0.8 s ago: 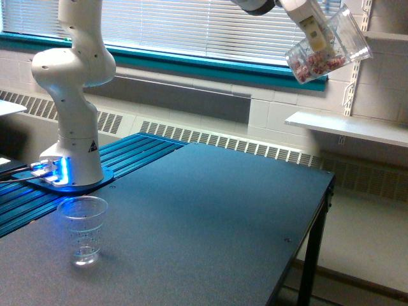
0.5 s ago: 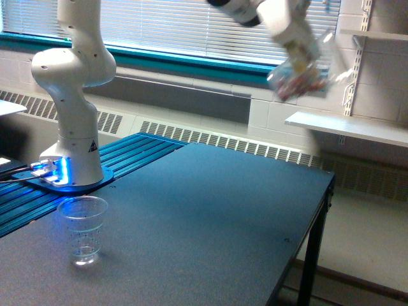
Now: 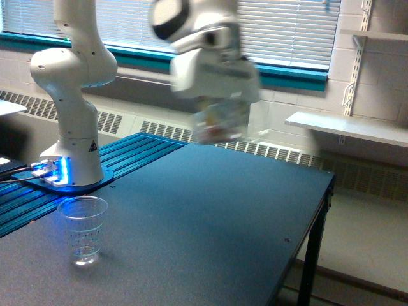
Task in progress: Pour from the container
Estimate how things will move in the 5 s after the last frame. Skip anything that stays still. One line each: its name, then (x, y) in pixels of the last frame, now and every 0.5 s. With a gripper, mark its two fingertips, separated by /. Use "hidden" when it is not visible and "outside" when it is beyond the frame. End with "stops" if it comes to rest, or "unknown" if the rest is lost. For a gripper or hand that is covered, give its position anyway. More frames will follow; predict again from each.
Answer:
clear plastic jar: (230, 121) (181, 131) (132, 141) (88, 151) (69, 159) (69, 161) (78, 170) (80, 171) (89, 170) (83, 170) (78, 170)
pile of red and white candies: (216, 133) (171, 140) (126, 147) (86, 153) (69, 157) (69, 159) (80, 168) (83, 171) (91, 171) (86, 179) (81, 187)
gripper: (231, 121)/(234, 121) (130, 145)/(134, 145) (97, 157)/(101, 158) (87, 148)/(91, 149) (68, 155)/(72, 156) (67, 154)/(71, 155) (78, 164)/(82, 165) (80, 166)/(84, 167) (88, 165)/(92, 165) (86, 165)/(90, 165) (82, 164)/(85, 164)

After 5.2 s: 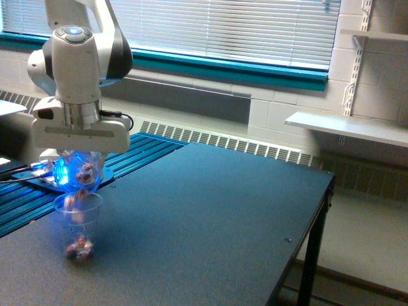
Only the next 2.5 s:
clear plastic jar: (78, 169) (82, 171) (80, 171) (74, 171) (67, 171) (64, 171)
pile of red and white candies: (79, 212) (75, 237) (75, 240) (76, 239) stops
gripper: (83, 164)/(86, 164) (88, 165)/(91, 165) (86, 166)/(89, 166) (79, 167)/(83, 167) (69, 167)/(73, 167) (70, 164)/(74, 164)

